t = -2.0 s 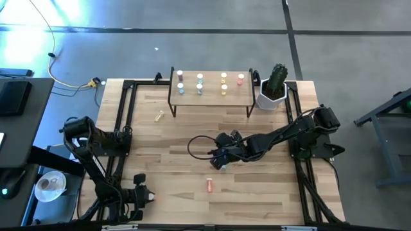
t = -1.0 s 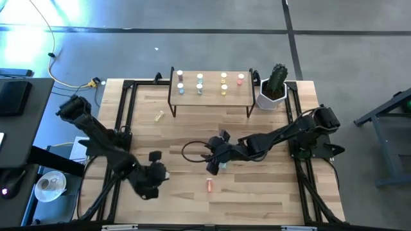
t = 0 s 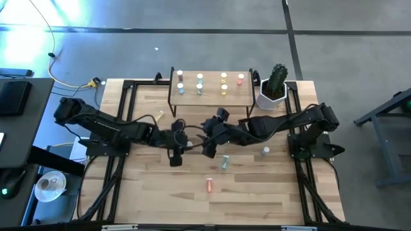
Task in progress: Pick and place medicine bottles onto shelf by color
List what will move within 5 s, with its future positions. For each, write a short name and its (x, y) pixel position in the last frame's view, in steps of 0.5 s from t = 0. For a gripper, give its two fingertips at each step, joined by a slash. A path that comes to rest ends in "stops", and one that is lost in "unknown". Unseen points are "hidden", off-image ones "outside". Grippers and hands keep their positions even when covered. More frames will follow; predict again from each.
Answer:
red bottle with white cap: (189, 145) (190, 139) (190, 139) (190, 139) (191, 139) (191, 139) (191, 138) (195, 132) (207, 116) (219, 107) (231, 97)
robot's left gripper: (193, 144)/(193, 148) (193, 139)/(193, 143) (194, 137)/(194, 141) (194, 137)/(194, 141) (196, 137)/(196, 141) (197, 136)/(197, 140) (197, 135)/(197, 140) (197, 133)/(197, 141) (196, 125)/(197, 134) (195, 122)/(196, 131) (195, 122)/(195, 130)
robot's right gripper: (198, 134)/(201, 125) (198, 125)/(202, 117) (195, 133)/(197, 125) (191, 140)/(193, 131) (191, 142)/(192, 133) (191, 140)/(193, 135) (192, 140)/(193, 135) (194, 135)/(194, 131) (207, 114)/(208, 110) (227, 106)/(229, 102) (238, 89)/(241, 87)

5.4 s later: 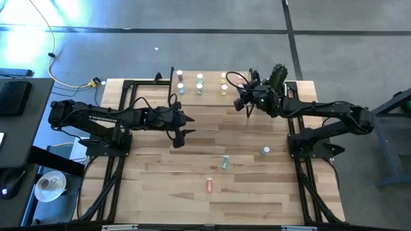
robot's left gripper: (194, 121)/(195, 129) (194, 119)/(195, 128) (194, 119)/(195, 128) (194, 120)/(195, 128) (192, 121)/(193, 129) (182, 118)/(184, 127) (163, 118)/(167, 125) (155, 115)/(160, 121) (149, 117)/(154, 122) (152, 116)/(158, 121) (154, 116)/(159, 120)
robot's right gripper: (237, 88)/(240, 86) (237, 91)/(240, 89) (237, 91)/(240, 89) (236, 92)/(241, 88) (237, 91)/(243, 87) (237, 88)/(243, 84) (232, 96)/(237, 92) stops

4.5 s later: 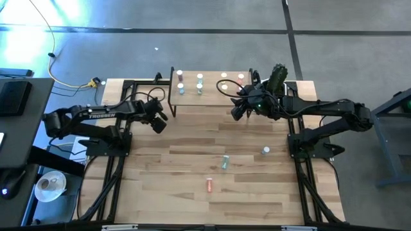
yellow bottle with white cap: (159, 116) (159, 116) hidden hidden hidden (156, 97) (161, 93) (171, 99) (186, 113) (198, 118) (204, 119)
robot's left gripper: (152, 116)/(158, 121) (154, 116)/(159, 120) (154, 117)/(159, 122) (156, 119)/(158, 121) (156, 117)/(158, 119) (157, 107)/(160, 110) (156, 92)/(159, 95) (170, 102)/(171, 106) (185, 116)/(185, 120) (200, 121)/(199, 125) (205, 121)/(204, 125)
robot's right gripper: (231, 98)/(236, 94) (231, 98)/(236, 94) (231, 98)/(236, 94) (231, 98)/(236, 94) (230, 100)/(235, 95) (230, 100)/(234, 96) (227, 101)/(232, 97) (214, 108)/(217, 102) (208, 107)/(210, 101) (207, 115)/(207, 107) (208, 119)/(209, 112)

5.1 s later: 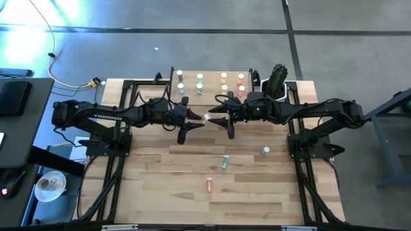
yellow bottle with white cap: (205, 119) (205, 118) (205, 118) (208, 114) (218, 102) (225, 96) stops
robot's left gripper: (205, 120)/(205, 125) (205, 119)/(205, 124) (205, 119)/(205, 124) (205, 119)/(205, 124) (203, 113)/(203, 122) (188, 104)/(189, 114) (184, 104)/(185, 113) stops
robot's right gripper: (208, 120)/(209, 112) (205, 120)/(205, 113) (204, 119)/(204, 115) (204, 119)/(205, 115) (216, 103)/(217, 99) (224, 95)/(226, 92) (221, 98)/(223, 95) stops

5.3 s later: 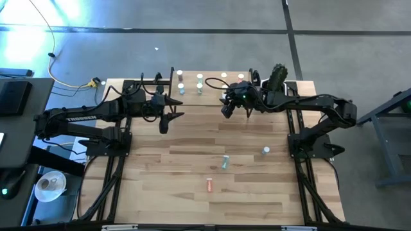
robot's left gripper: (183, 104)/(184, 113) (183, 105)/(184, 114) (182, 106)/(183, 115) (181, 114)/(181, 122) (179, 130)/(178, 139) (177, 133)/(177, 142) (179, 131)/(179, 140) stops
robot's right gripper: (220, 99)/(224, 94) (218, 97)/(222, 92) (217, 94)/(221, 89) (216, 118)/(219, 112) (226, 144)/(229, 138) (244, 156)/(248, 152) (253, 165)/(258, 161) (260, 164)/(265, 161) (262, 165)/(267, 162) (264, 157)/(269, 154) (263, 155)/(269, 152)

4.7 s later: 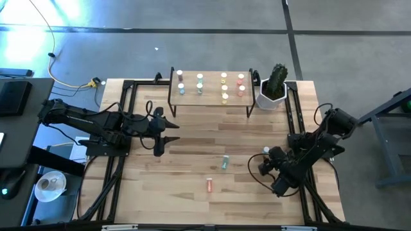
blue bottle with white cap: (265, 151) (265, 151) (265, 151) (264, 152) (255, 154) hidden hidden (198, 130) (195, 132) stops
robot's left gripper: (180, 128)/(180, 137) (180, 128)/(180, 137) (179, 127)/(180, 136) (179, 127)/(180, 136) (179, 131)/(178, 141) (176, 136)/(174, 145) (176, 135)/(174, 145) (181, 133)/(179, 143) (186, 122)/(186, 131) (191, 126)/(190, 135) (195, 127)/(194, 136)
robot's right gripper: (264, 156)/(269, 153) (262, 153)/(268, 150) (261, 151)/(267, 149) (262, 151)/(264, 150) (251, 154)/(254, 154) (232, 152)/(235, 150) (214, 146)/(216, 143) (196, 136)/(196, 133) (193, 137)/(194, 134) stops

